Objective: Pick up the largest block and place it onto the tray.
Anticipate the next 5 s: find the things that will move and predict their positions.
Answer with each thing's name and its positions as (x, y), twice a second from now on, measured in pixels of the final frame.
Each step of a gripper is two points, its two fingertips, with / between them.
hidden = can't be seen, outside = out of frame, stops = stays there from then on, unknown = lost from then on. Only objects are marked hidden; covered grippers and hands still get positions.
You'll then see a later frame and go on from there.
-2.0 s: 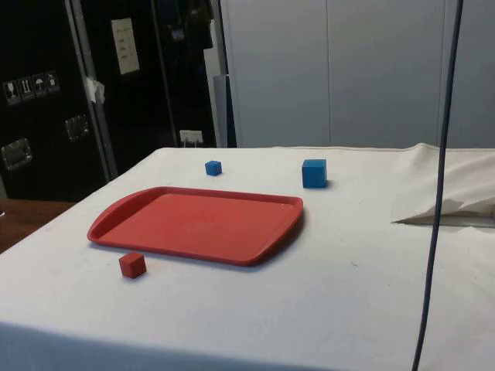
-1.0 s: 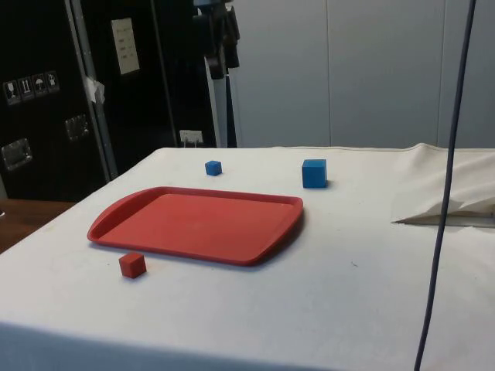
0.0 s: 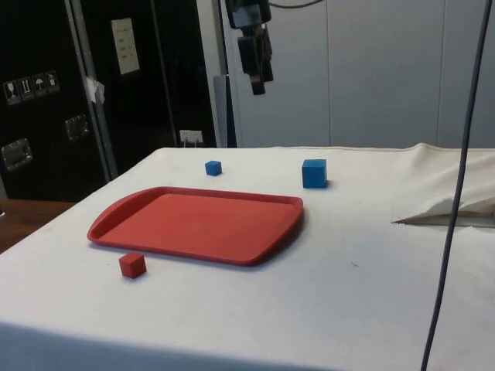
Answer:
robot gripper: (259, 93)/(268, 80) (275, 100)/(283, 87) (288, 112)/(295, 97) (296, 129)/(303, 113) (302, 145)/(308, 128) (308, 155)/(313, 139) (313, 161)/(318, 144) (314, 167)/(319, 150) (314, 174)/(319, 157) (315, 175)/(318, 164) (310, 170)/(313, 161)

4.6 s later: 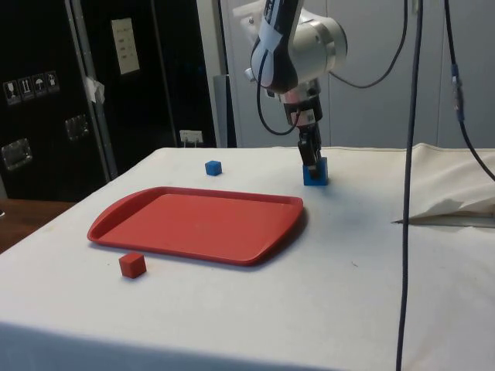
large blue cube: (315, 171) (309, 165) (302, 159) (290, 153) (271, 148) (250, 143) (230, 138) (208, 145) (196, 171) (186, 187) (186, 200)
robot gripper: (315, 175)/(318, 165) (309, 169)/(311, 160) (302, 164)/(305, 154) (289, 157)/(292, 148) (270, 152)/(274, 143) (249, 146)/(254, 138) (228, 141)/(234, 133) (206, 148)/(213, 139) (193, 175)/(200, 165) (183, 192)/(191, 181) (183, 205)/(191, 194)

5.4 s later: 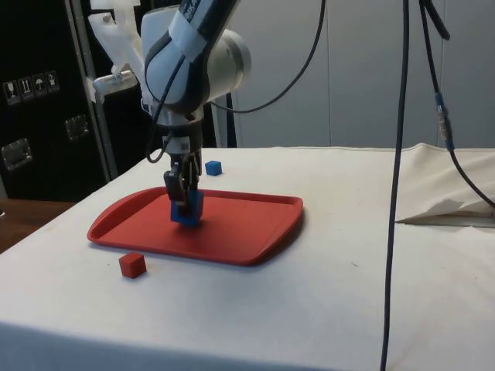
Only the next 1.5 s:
robot gripper: (183, 213)/(192, 201) (179, 209)/(190, 194) (175, 204)/(189, 186) (172, 201)/(188, 180)

